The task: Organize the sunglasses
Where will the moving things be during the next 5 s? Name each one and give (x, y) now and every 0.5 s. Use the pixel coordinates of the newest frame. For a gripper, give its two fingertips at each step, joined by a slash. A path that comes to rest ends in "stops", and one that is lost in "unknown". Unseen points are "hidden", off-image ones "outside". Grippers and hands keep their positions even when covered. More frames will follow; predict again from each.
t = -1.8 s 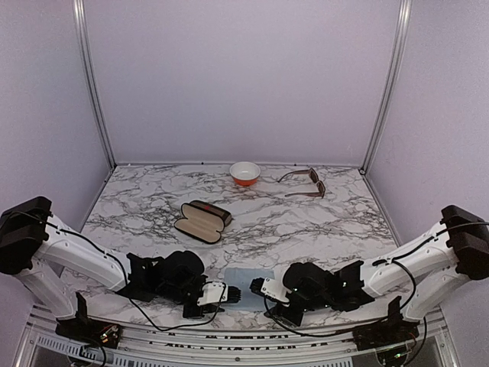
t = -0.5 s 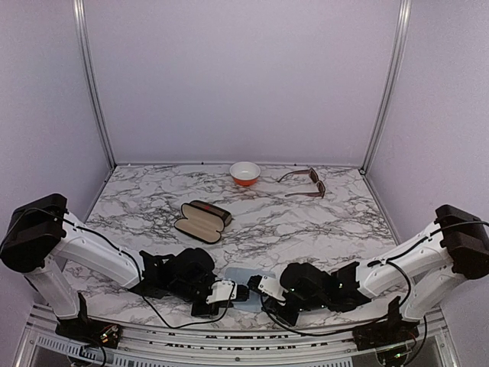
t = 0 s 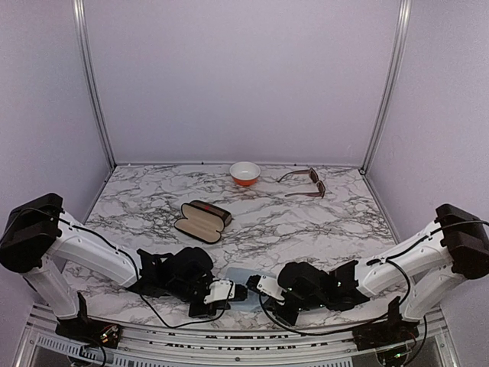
robot's left gripper: (228, 308)/(228, 308) (225, 304)/(225, 313) (229, 302)/(228, 311) (232, 305)/(232, 305) (229, 308)/(229, 308) (229, 303)/(229, 303) (227, 296)/(227, 298) (228, 303)/(228, 313) (235, 305)/(235, 306) (231, 305)/(231, 305) (231, 303)/(231, 303)
robot's right gripper: (264, 307)/(264, 307) (266, 305)/(266, 305) (267, 305)/(267, 305) (267, 305)/(267, 305) (266, 306)/(266, 306) (269, 302)/(269, 302) (269, 296)/(269, 296) (267, 299)/(267, 299) stops

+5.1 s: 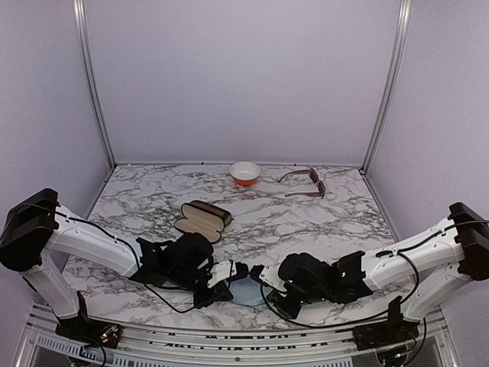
robot's left gripper: (231, 298)/(231, 299) (234, 286)/(234, 286) (233, 279)/(233, 280) (230, 277)/(230, 277) (230, 275)/(230, 275) (230, 275)/(230, 275) (229, 271)/(231, 275) (221, 254)/(232, 268) (213, 279)/(219, 291) (221, 284)/(226, 295) (225, 286)/(229, 295)
robot's right gripper: (268, 299)/(268, 299) (270, 292)/(270, 292) (269, 285)/(269, 285) (269, 282)/(269, 282) (269, 281)/(269, 281) (269, 282)/(271, 279) (270, 277)/(276, 269) (268, 268)/(274, 261) (264, 294)/(267, 288) (266, 293)/(268, 288) (266, 289)/(266, 289)

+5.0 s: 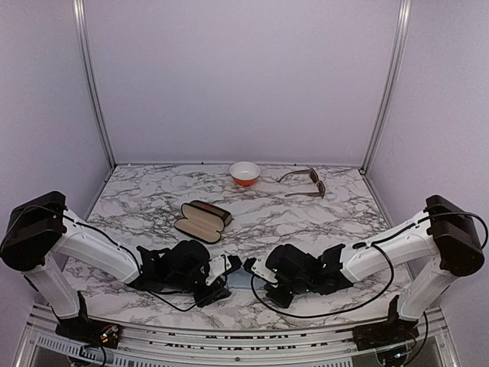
light blue cleaning cloth: (251, 281) (251, 281) (250, 281) (248, 283) (248, 286) (248, 286) (248, 287) (247, 288) (246, 291) (245, 296) (248, 297)
robot's left gripper: (225, 286)/(229, 295) (229, 286)/(230, 288) (226, 289)/(226, 289) (221, 290)/(223, 295) (221, 293)/(222, 299) (227, 294)/(227, 295) (225, 294)/(225, 294) (222, 294)/(222, 295) (219, 291)/(219, 291) (214, 300)/(215, 303) (204, 271)/(209, 284)
robot's right gripper: (266, 289)/(266, 289) (266, 289)/(266, 289) (267, 290)/(267, 290) (266, 293)/(266, 293) (267, 297)/(267, 297) (267, 297)/(267, 297) (269, 297)/(269, 297) (268, 297)/(268, 297) (267, 297)/(267, 297) (265, 307)/(265, 307) (265, 311)/(268, 305)

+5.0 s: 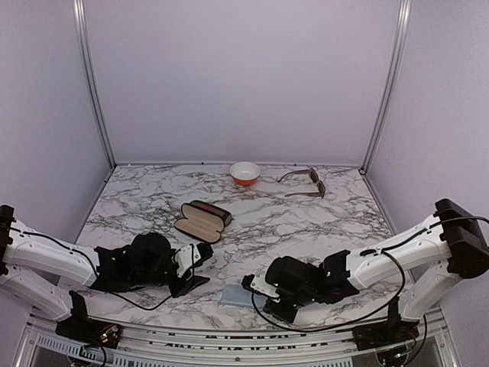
robot's left gripper: (201, 265)/(208, 280) (186, 223)/(205, 240) (190, 214)/(203, 223) (192, 226)/(205, 238) (210, 290)/(208, 307) (225, 300)/(222, 312) (225, 298)/(223, 307) (226, 300)/(224, 307) stops
robot's right gripper: (265, 311)/(268, 304) (264, 302)/(269, 293) (273, 286)/(279, 277) (275, 289)/(281, 282) (270, 311)/(273, 303) (271, 306)/(274, 299) (270, 306)/(274, 298) (270, 306)/(274, 298) (271, 307)/(275, 299) (271, 313)/(275, 305) (269, 310)/(272, 304)

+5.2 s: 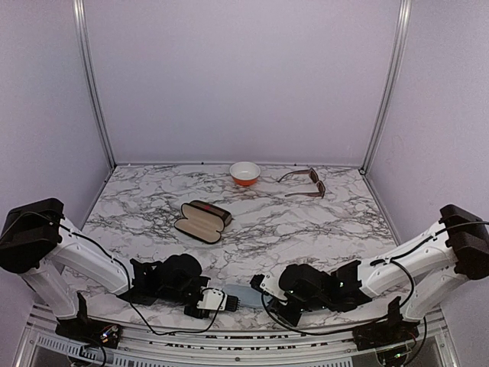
light blue cleaning cloth: (246, 297) (246, 295) (245, 294) (238, 274) (224, 248) (210, 228) (202, 219) (199, 215) (199, 218) (198, 223) (197, 227)
robot's left gripper: (226, 303)/(226, 303) (224, 303)/(224, 303) (224, 291)/(224, 291) (214, 270)/(214, 270) (209, 238)/(209, 238) (197, 216)/(197, 216) (188, 207)/(188, 207) (182, 206)/(182, 206) (181, 211)/(181, 211) (181, 215)/(181, 215) (178, 220)/(178, 220)
robot's right gripper: (268, 309)/(270, 306) (271, 306)/(271, 306) (268, 297)/(268, 297) (260, 276)/(260, 276) (247, 254)/(247, 254) (231, 236)/(231, 236) (223, 227)/(223, 227) (218, 224)/(218, 224) (219, 229)/(219, 229) (218, 234)/(218, 234) (217, 240)/(217, 240)

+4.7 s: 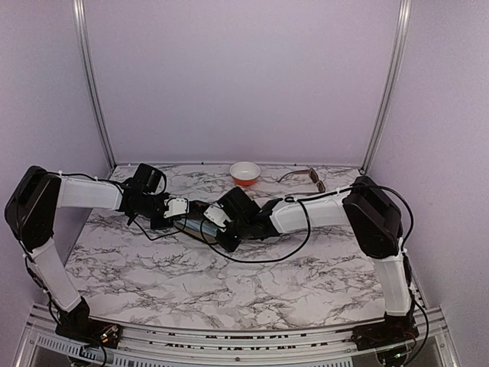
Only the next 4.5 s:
robot's left gripper: (180, 219)/(180, 219) (177, 220)/(177, 220) (177, 218)/(177, 218) (179, 222)/(179, 223) (177, 199)/(178, 219) (161, 166)/(180, 189) (167, 179)/(189, 188) (187, 211)/(201, 220) (197, 218)/(211, 224) (197, 227)/(209, 232)
robot's right gripper: (218, 238)/(218, 238) (216, 240)/(216, 240) (216, 239)/(216, 239) (173, 259)/(174, 256) (187, 228)/(189, 224) (222, 214)/(229, 207) (215, 223)/(220, 217) (216, 228)/(223, 222) (235, 208)/(242, 202) (239, 214)/(247, 208)

